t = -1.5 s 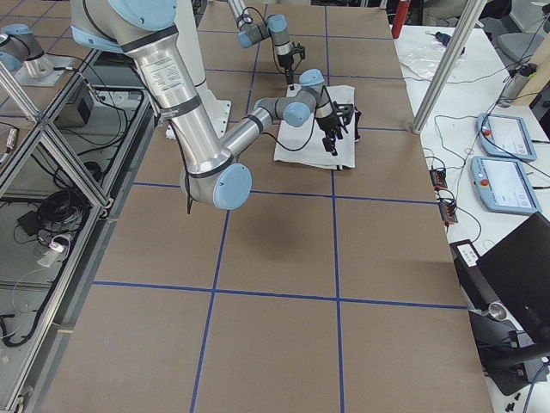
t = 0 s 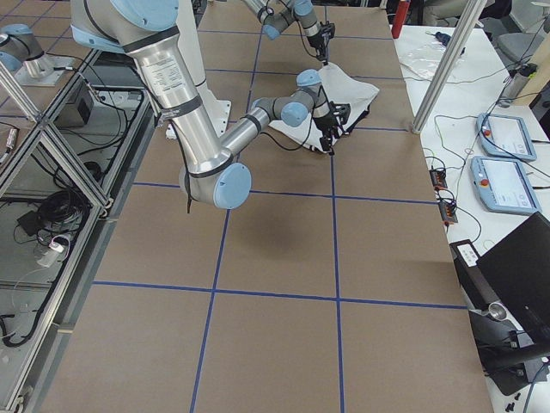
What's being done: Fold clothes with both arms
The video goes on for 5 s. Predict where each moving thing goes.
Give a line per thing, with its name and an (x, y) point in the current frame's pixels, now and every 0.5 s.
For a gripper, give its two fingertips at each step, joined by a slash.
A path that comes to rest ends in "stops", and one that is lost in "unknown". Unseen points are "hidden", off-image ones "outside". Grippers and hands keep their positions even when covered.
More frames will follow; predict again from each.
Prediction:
light grey shirt with black trim: (325, 109) (332, 107) (339, 104) (347, 102) (347, 102) (348, 102) (346, 101) (341, 101) (329, 110) (316, 120) (316, 120)
robot's left gripper: (326, 66)/(326, 67) (363, 68)/(363, 68) (372, 66)/(372, 68) (364, 59)/(362, 68) (361, 60)/(360, 69) (361, 61)/(359, 70) (359, 63)/(358, 72) (358, 64)/(357, 73) stops
robot's right gripper: (337, 140)/(332, 155) (335, 137)/(330, 152) (332, 129)/(327, 145) (342, 112)/(334, 127) (347, 113)/(340, 127) (346, 120)/(341, 130) (345, 123)/(344, 126) (335, 117)/(335, 118) (302, 125)/(301, 126) (298, 137)/(298, 137) (308, 128)/(305, 137)

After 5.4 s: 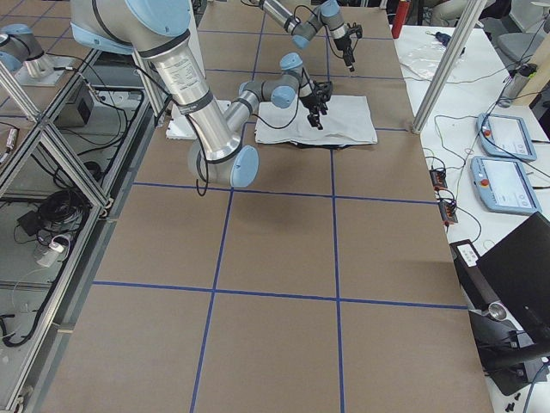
robot's left gripper: (353, 64)/(353, 72) (353, 64)/(352, 73) (353, 65)/(352, 73) (352, 65)/(351, 74) (352, 66)/(351, 74) (352, 65)/(351, 74) (345, 63)/(343, 69) (305, 70)/(304, 73) (278, 86)/(279, 88) (270, 93)/(272, 96) (265, 96)/(266, 99)
robot's right gripper: (324, 116)/(321, 130) (336, 124)/(333, 134) (336, 130)/(334, 137) (336, 133)/(336, 134) (340, 135)/(340, 135) (341, 137)/(341, 139) (333, 121)/(330, 134) (301, 111)/(295, 128) (285, 110)/(278, 127) stops

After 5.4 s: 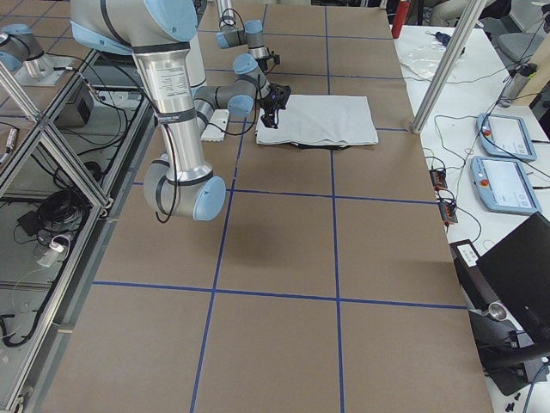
light grey shirt with black trim: (316, 120) (316, 120) (316, 120) (316, 120) (316, 120) (316, 120) (316, 120) (316, 120) (316, 120) (311, 119) (297, 116)
robot's left gripper: (264, 97)/(265, 100) (264, 98)/(265, 101) (264, 101)/(264, 101) (264, 100)/(264, 100) (264, 100)/(265, 100) (265, 100)/(265, 100) (265, 100)/(265, 100) (265, 100)/(265, 100) (264, 100)/(265, 100) (257, 83)/(257, 83) (245, 54)/(245, 54)
robot's right gripper: (284, 110)/(276, 128) (283, 111)/(276, 128) (281, 113)/(273, 129) (274, 122)/(265, 134) (270, 125)/(261, 137) (267, 127)/(258, 138) (269, 126)/(260, 137) (269, 126)/(262, 135) (267, 130)/(266, 131) (260, 112)/(259, 113) (246, 91)/(245, 91)

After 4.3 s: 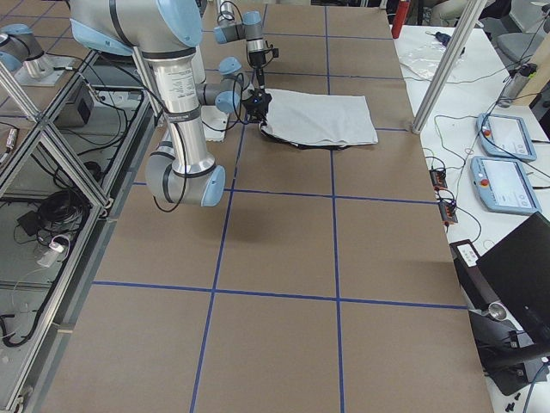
light grey shirt with black trim: (316, 120) (302, 117) (289, 114) (284, 113) (289, 113) (294, 114) stops
robot's left gripper: (263, 94)/(263, 95) (247, 61)/(247, 61) (251, 58)/(251, 58) (279, 72)/(279, 72) (302, 81)/(302, 82) (313, 89)/(313, 89) (315, 88)/(315, 88) (321, 78)/(320, 84) (323, 73)/(322, 81) stops
robot's right gripper: (266, 123)/(265, 124) (248, 95)/(247, 95) (251, 89)/(251, 90) (277, 94)/(276, 95) (294, 102)/(294, 103) (306, 108)/(305, 109) (313, 112)/(313, 113) (322, 106)/(316, 117) (320, 104)/(313, 118) (319, 113)/(315, 121) (317, 116)/(314, 122)

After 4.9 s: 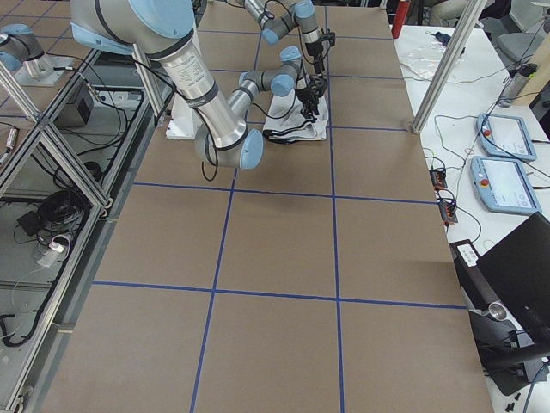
robot's left gripper: (323, 73)/(322, 81) (323, 73)/(322, 81) (323, 73)/(321, 81) (323, 74)/(321, 82) (312, 79)/(312, 82) (290, 93)/(290, 95) (284, 98)/(284, 100) (283, 101)/(283, 101) (282, 99)/(282, 99) stops
robot's right gripper: (317, 115)/(314, 122) (319, 119)/(318, 120) (331, 128)/(331, 128) (337, 129)/(335, 135) (342, 114)/(339, 127) stops

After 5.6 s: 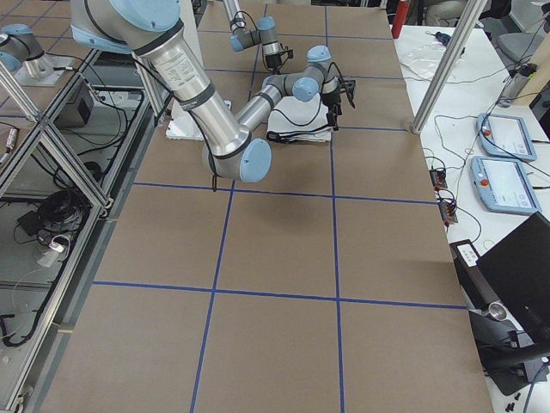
robot's left gripper: (281, 95)/(281, 95) (279, 84)/(278, 85) (283, 93)/(283, 94) (285, 92)/(284, 95) (283, 87)/(282, 89) (292, 56)/(289, 60) (309, 5)/(302, 14) outside outside stops
robot's right gripper: (339, 116)/(336, 130) (339, 116)/(336, 130) (339, 118)/(336, 132) (339, 118)/(335, 132) (337, 118)/(334, 132) (329, 136)/(331, 152) (318, 188)/(326, 208) (300, 230)/(306, 256) (276, 249)/(278, 277) (272, 252)/(273, 281) (273, 252)/(274, 281)

